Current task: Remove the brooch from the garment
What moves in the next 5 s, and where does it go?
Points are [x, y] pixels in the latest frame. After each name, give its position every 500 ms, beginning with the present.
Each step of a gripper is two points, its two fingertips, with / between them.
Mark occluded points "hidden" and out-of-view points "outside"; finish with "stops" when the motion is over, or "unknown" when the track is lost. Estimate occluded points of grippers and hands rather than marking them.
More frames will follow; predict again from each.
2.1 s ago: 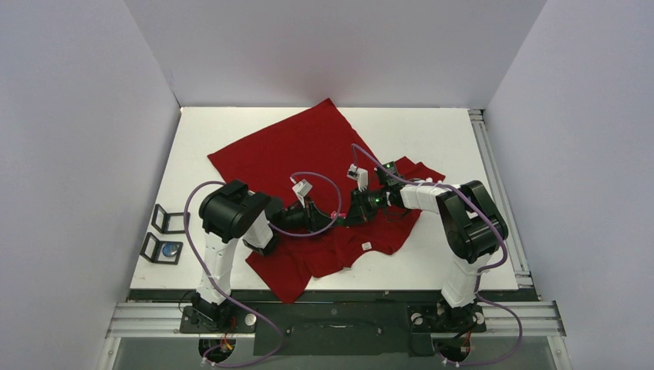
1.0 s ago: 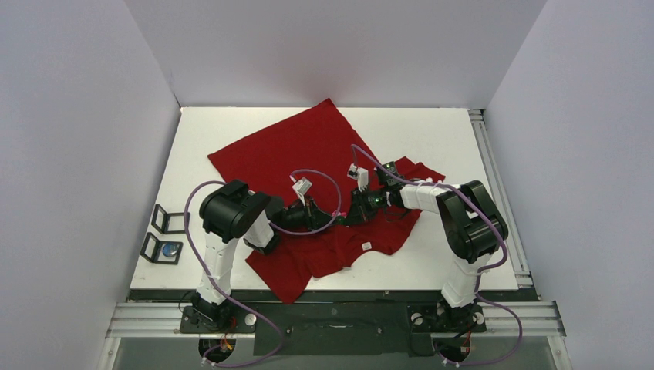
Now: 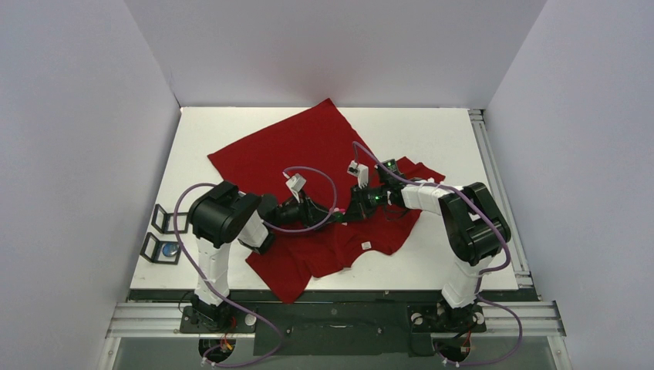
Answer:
pink flower brooch with green back: [336, 214] [336, 213] [337, 212] [334, 209] [324, 211] [307, 210] [308, 189] [322, 167] [326, 169] stops
robot's left gripper: [332, 212]/[336, 216] [334, 211]/[336, 214] [337, 215]/[337, 216] [335, 214]/[335, 214] [328, 212]/[329, 212] [310, 214]/[310, 215] [304, 185]/[305, 185] [320, 166]/[320, 166] [324, 168]/[324, 168] [328, 172]/[328, 172] [329, 173]/[329, 173]
robot's right gripper: [346, 223]/[346, 223] [345, 221]/[345, 221] [345, 221]/[345, 221] [345, 218]/[350, 217] [353, 206]/[358, 205] [356, 201]/[362, 200] [369, 162]/[392, 153] [351, 176]/[363, 173] [339, 169]/[343, 166] [334, 175]/[336, 173] [330, 177]/[332, 176]

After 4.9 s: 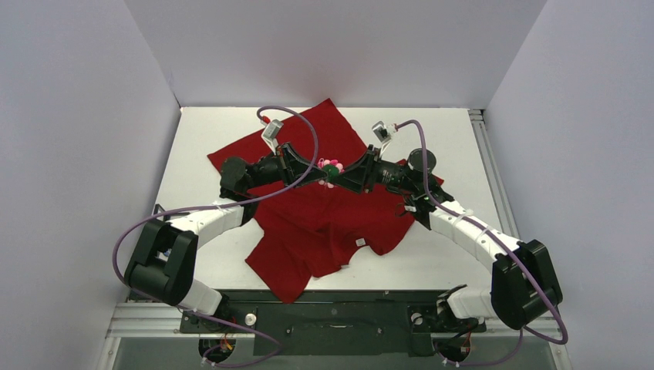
pink flower brooch with green back: [329, 173] [329, 174] [329, 178] [329, 181] [329, 181] [330, 182] [330, 184] [329, 189] [330, 195] stops
robot's left gripper: [329, 172]/[329, 173] [330, 173]/[330, 174] [313, 162]/[314, 167] [316, 181]/[318, 192] [325, 190]/[327, 201] [325, 178]/[328, 184] [324, 177]/[326, 184] [322, 181]/[323, 186] [330, 192]/[331, 193] stops
robot's right gripper: [331, 177]/[333, 176] [330, 179]/[330, 179] [329, 180]/[330, 180] [330, 185]/[330, 185] [329, 186]/[330, 186] [330, 188]/[330, 188] [331, 190]/[331, 190] [330, 194]/[331, 194] [330, 201]/[330, 201] [330, 200]/[332, 200] [331, 195]/[332, 195]

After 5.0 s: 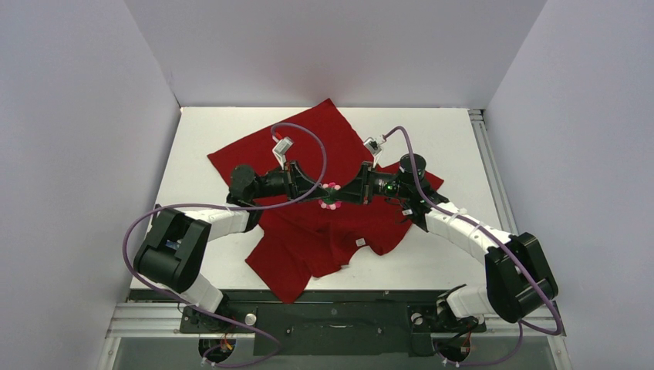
robot's left gripper: [330, 192]/[330, 193] [327, 191]/[327, 191] [329, 194]/[329, 194] [325, 187]/[325, 187] [324, 185]/[324, 186] [324, 185]/[324, 185] [324, 186]/[324, 186] [324, 186]/[324, 186] [322, 185]/[322, 188] [278, 154]/[289, 158] [285, 161]/[301, 177]

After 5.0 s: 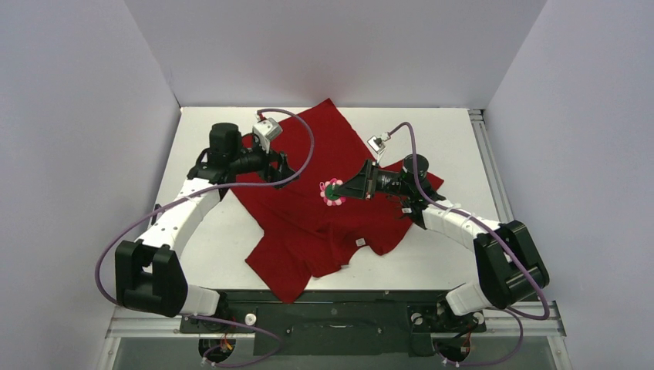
robot's left gripper: [283, 160]/[300, 175] [317, 181]/[322, 193] [327, 184]/[332, 198] [333, 187]/[335, 193] [325, 178]/[328, 188] [330, 190]/[332, 199] [332, 191]/[333, 196] [331, 188]/[333, 195] [330, 187]/[333, 194] [333, 186]/[336, 192] [334, 186]/[336, 189]

